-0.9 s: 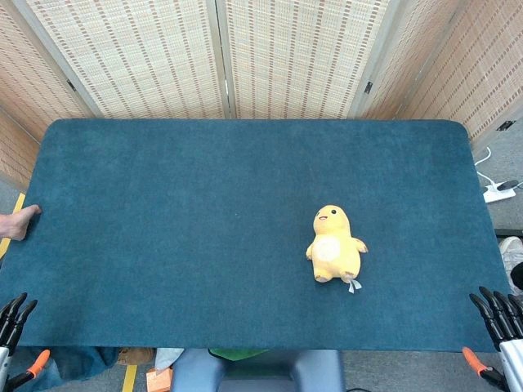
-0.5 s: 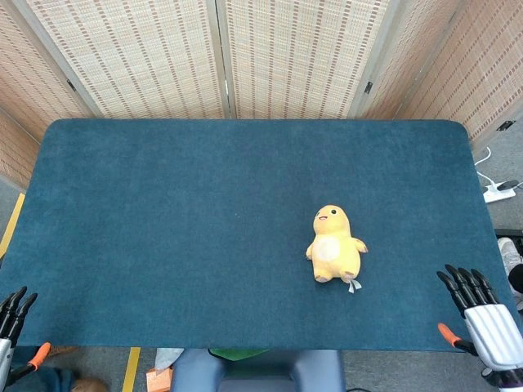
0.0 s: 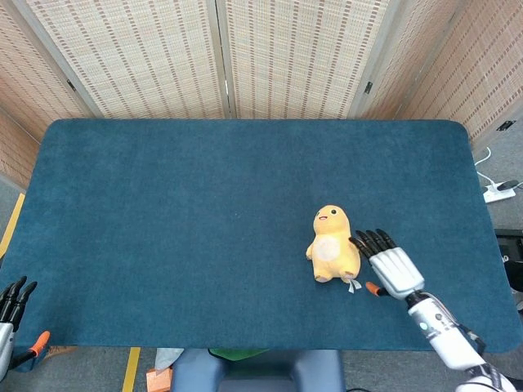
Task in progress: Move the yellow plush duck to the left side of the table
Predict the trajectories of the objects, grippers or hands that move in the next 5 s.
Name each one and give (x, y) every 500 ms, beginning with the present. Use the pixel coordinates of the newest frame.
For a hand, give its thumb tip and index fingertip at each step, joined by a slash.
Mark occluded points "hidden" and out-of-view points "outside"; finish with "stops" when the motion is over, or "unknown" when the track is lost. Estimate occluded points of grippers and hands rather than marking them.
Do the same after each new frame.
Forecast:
yellow plush duck: (334, 246) (327, 244) (285, 258) (229, 283) (222, 286) (226, 285) (227, 285) (227, 285) (223, 283) (202, 281) (157, 282)
left robot hand: (47, 332)/(37, 283) (43, 332)/(29, 282) (43, 333)/(30, 283) (39, 334)/(24, 283) (39, 335)/(24, 284) (47, 336)/(35, 286) (123, 339)/(131, 292) (214, 323)/(241, 284) (221, 314)/(243, 282) (207, 311)/(226, 283) (160, 317)/(180, 288)
right robot hand: (367, 283)/(349, 238) (333, 273)/(316, 237) (296, 287)/(274, 258) (241, 308)/(216, 285) (238, 311)/(205, 280) (285, 317)/(252, 277) (394, 323)/(386, 271) (458, 348)/(462, 290) (466, 346)/(472, 287) (465, 347)/(471, 287) (446, 352)/(448, 293)

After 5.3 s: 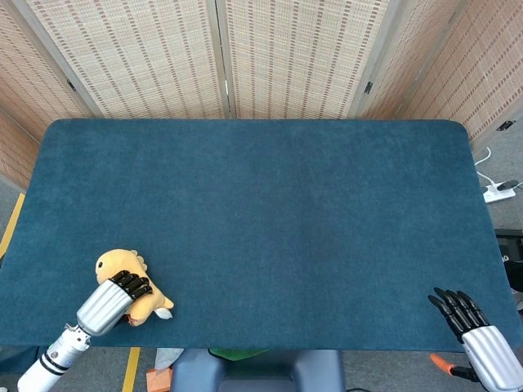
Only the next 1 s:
left robot hand: (131, 319)/(151, 290) (141, 317)/(158, 274) (144, 322)/(159, 277)
right robot hand: (431, 355)/(428, 296) (422, 356)/(417, 298) (427, 356)/(423, 299)

